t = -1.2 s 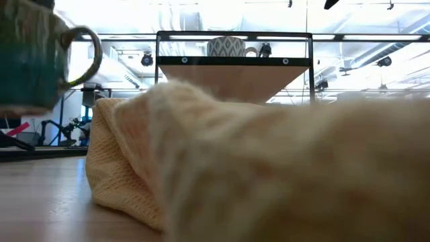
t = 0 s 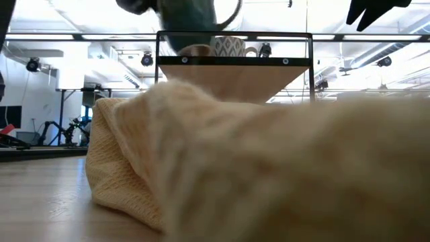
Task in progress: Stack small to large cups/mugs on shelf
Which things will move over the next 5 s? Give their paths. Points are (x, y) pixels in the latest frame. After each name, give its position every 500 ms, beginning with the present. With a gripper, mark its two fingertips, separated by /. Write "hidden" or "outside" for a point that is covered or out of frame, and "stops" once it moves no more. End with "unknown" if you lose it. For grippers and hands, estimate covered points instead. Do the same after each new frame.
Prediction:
green and teal glazed mug: (193, 16) (208, 20) (222, 24) (231, 26) (230, 23) (229, 23) (231, 28) (233, 33) stops
robot's left gripper: (169, 24)/(170, 24) (193, 29)/(194, 28) (199, 35)/(200, 34) (202, 39)/(203, 38) (204, 30)/(207, 28) (198, 32)/(201, 30) (201, 32)/(204, 30) (201, 31)/(209, 25) (190, 21)/(199, 14) outside outside
robot's right gripper: (348, 26)/(357, 31) (349, 25)/(358, 31) (351, 23)/(360, 29) (352, 23)/(360, 29) (352, 23)/(360, 29) (352, 24)/(360, 30) (353, 24)/(361, 30) (353, 24)/(361, 30) (353, 24)/(361, 30) (336, 8)/(341, 17) outside

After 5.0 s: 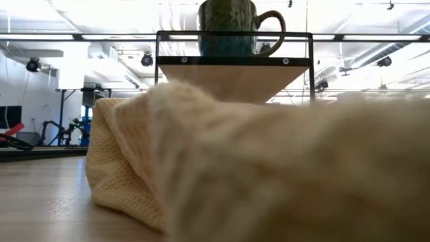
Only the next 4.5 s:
robot's left gripper: outside outside outside (119, 50)/(118, 41) (116, 90)/(118, 84) (116, 98)/(118, 94) stops
robot's right gripper: outside outside outside outside (345, 48)/(338, 63) (343, 62)/(337, 73) stops

